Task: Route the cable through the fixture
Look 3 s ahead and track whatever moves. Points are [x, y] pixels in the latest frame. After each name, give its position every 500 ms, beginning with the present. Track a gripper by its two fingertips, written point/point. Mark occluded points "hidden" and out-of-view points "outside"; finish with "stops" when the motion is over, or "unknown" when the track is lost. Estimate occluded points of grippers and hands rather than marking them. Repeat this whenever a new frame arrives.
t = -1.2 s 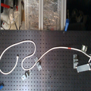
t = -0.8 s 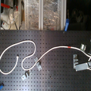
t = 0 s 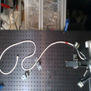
white cable with red band: [35, 54] [34, 53] [34, 53] [33, 53] [33, 53] [33, 53] [32, 52]
robot's right gripper: [83, 33]/[83, 32] [81, 34]/[81, 33] [76, 36]/[76, 35] [72, 38]/[72, 37] [69, 39]/[69, 39] [67, 39]/[67, 38] [65, 37]/[65, 37]

